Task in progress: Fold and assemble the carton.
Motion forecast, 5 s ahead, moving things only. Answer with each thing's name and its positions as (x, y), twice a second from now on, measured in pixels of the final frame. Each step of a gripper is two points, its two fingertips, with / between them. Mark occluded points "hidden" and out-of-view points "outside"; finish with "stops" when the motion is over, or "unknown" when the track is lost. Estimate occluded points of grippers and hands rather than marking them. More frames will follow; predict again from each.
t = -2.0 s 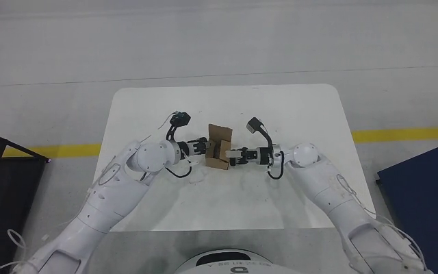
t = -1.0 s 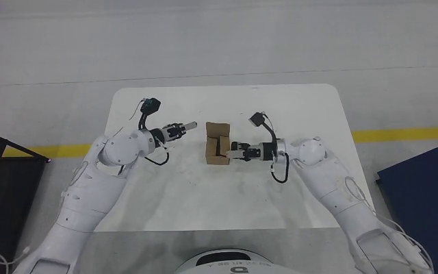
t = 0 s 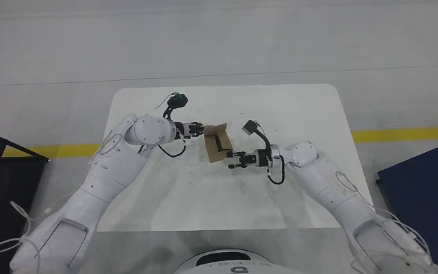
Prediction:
robot's left gripper: (189, 131)/(215, 128) (191, 137)/(219, 137) (191, 136)/(219, 137) (191, 137)/(220, 139) (191, 138)/(220, 141) (195, 138)/(222, 139) (190, 135)/(210, 130) (194, 139)/(210, 132) (197, 141)/(213, 133) (201, 141)/(216, 135) (202, 140)/(217, 135)
robot's right gripper: (225, 161)/(225, 160) (223, 162)/(222, 162) (234, 165)/(231, 161) (222, 168)/(222, 165) (223, 162)/(225, 159) (225, 158)/(227, 154) (219, 150)/(227, 144) (220, 149)/(233, 141) (213, 148)/(226, 140) (208, 144)/(220, 137) (208, 142)/(218, 136)

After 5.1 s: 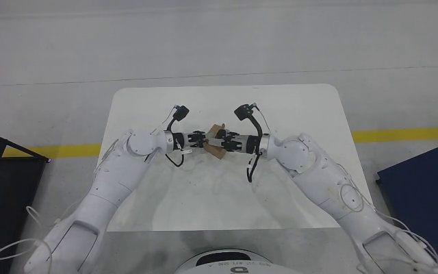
robot's left gripper: (202, 140)/(218, 135) (200, 139)/(215, 133) (197, 135)/(210, 129) (200, 133)/(212, 128) (201, 130)/(212, 126) (201, 130)/(212, 125) (201, 130)/(213, 126) (201, 131)/(214, 127) stops
robot's right gripper: (208, 142)/(218, 136) (217, 139)/(228, 135) (223, 129)/(238, 129) (221, 131)/(236, 130) (224, 129)/(239, 130) (219, 131)/(235, 131) (217, 134)/(234, 133) (216, 136)/(235, 135) (218, 138)/(239, 136) (230, 130)/(251, 131) (225, 136)/(244, 135)

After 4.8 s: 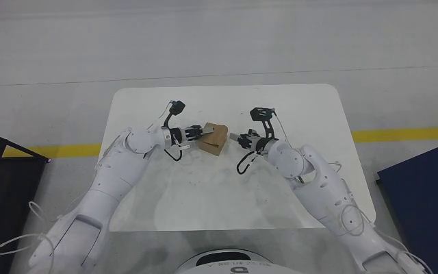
dark blue cart: (413, 206) (413, 206) (413, 206) (413, 206) (413, 206) (413, 206) (414, 212) (415, 219) (416, 223) (418, 235) (419, 241)
robot's left gripper: (202, 132)/(214, 129) (202, 132)/(215, 129) (202, 131)/(214, 128) (202, 131)/(213, 127) (202, 130)/(214, 126) (203, 130)/(213, 127) (203, 131)/(214, 128) (204, 131)/(214, 128) (204, 131)/(215, 129) (203, 131)/(215, 128) (185, 126)/(195, 123)
robot's right gripper: (228, 135)/(249, 135) (225, 134)/(244, 133) (225, 136)/(243, 134) (225, 132)/(242, 130) (221, 135)/(238, 132) (216, 135)/(233, 132) (218, 137)/(236, 134) (221, 132)/(238, 129) (219, 131)/(238, 130) (222, 129)/(240, 130) (216, 129)/(216, 129)

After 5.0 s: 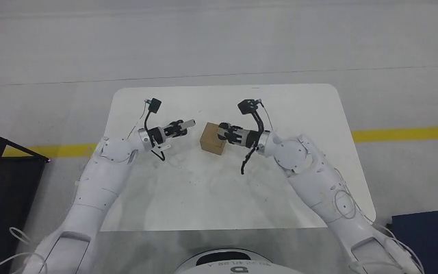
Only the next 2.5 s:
dark blue cart: (419, 241) (419, 248) (419, 254) stops
robot's left gripper: (185, 126)/(195, 123) (175, 132)/(182, 129) (177, 134)/(185, 131) (180, 138)/(189, 136) (188, 157)/(195, 151) (206, 148)/(217, 142)
robot's right gripper: (216, 129)/(216, 129) (212, 127)/(212, 127) (218, 117)/(218, 117) (230, 118)/(230, 118) (226, 121)/(226, 121) (237, 120)/(237, 120)

